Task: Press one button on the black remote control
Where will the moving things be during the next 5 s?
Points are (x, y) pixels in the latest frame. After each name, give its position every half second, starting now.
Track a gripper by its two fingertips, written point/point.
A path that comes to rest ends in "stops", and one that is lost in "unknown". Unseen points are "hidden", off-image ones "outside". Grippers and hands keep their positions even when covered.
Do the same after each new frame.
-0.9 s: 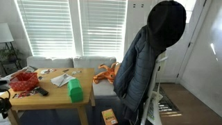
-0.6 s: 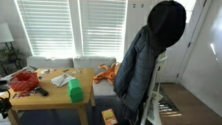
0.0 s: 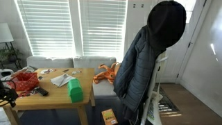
gripper: (14, 106)/outside (31, 91)/(21, 92) (35, 85)/(34, 85) (35, 86)/(35, 86) (36, 85)/(36, 85) (37, 86)/(36, 86) (37, 87)/(36, 87) stops

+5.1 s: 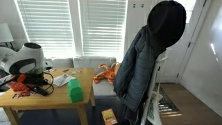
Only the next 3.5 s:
gripper: (38, 88)/(38, 88) (39, 88)/(38, 88) (38, 88)/(38, 88) (39, 88)/(38, 88) (39, 88)/(39, 88) (37, 83)/(37, 83) (39, 81)/(35, 81) (36, 78)/(23, 79)

